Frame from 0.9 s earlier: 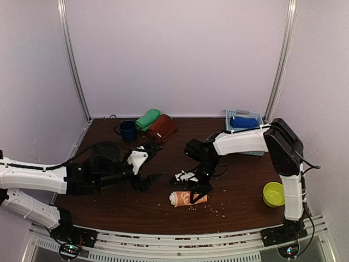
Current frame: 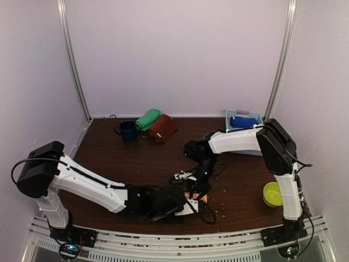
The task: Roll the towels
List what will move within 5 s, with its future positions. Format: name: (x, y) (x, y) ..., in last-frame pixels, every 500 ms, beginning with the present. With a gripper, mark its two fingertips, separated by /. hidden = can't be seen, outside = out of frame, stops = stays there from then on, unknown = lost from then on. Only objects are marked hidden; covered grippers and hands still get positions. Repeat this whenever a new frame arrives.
orange patterned towel: (189, 198) (190, 198) (194, 197) (196, 193) (196, 188) (193, 194) (191, 193) (190, 192) (189, 190) (186, 184) (200, 161)
left gripper: (201, 204)/(198, 213) (198, 198)/(195, 208) (200, 195)/(195, 205) (197, 194)/(192, 201) (189, 195)/(184, 197) (186, 197)/(182, 199) (184, 196)/(180, 198) (184, 195)/(180, 197) (183, 194)/(178, 196) (176, 190)/(172, 193) (163, 168)/(161, 170)
right gripper: (191, 201)/(195, 199) (195, 198)/(198, 196) (210, 183)/(213, 183) (219, 177)/(222, 178) (221, 182)/(224, 183) (199, 198)/(199, 191) (191, 200)/(192, 191) (189, 199)/(191, 189) (186, 199)/(190, 188) (183, 191)/(184, 183) (198, 167)/(198, 159)

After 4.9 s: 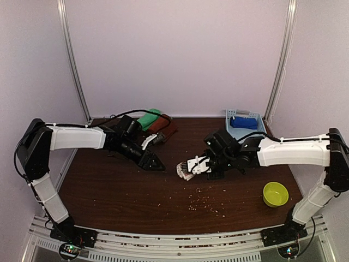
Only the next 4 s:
orange patterned towel: (192, 169) (229, 132) (240, 127) stops
left gripper: (165, 168)/(163, 170) (156, 165)/(153, 168) (155, 166)/(153, 169) (156, 169)/(154, 171) (157, 172)/(154, 174) (158, 173)/(155, 176) (158, 174)/(155, 176) (158, 174)/(155, 176) (156, 169)/(153, 172)
right gripper: (191, 175)/(190, 166) (228, 137)/(228, 129) (239, 131)/(238, 123) (239, 133)/(239, 126) (240, 132)/(240, 125) (239, 132)/(239, 125) (238, 132)/(238, 124) (240, 134)/(240, 124) (246, 132)/(244, 123)

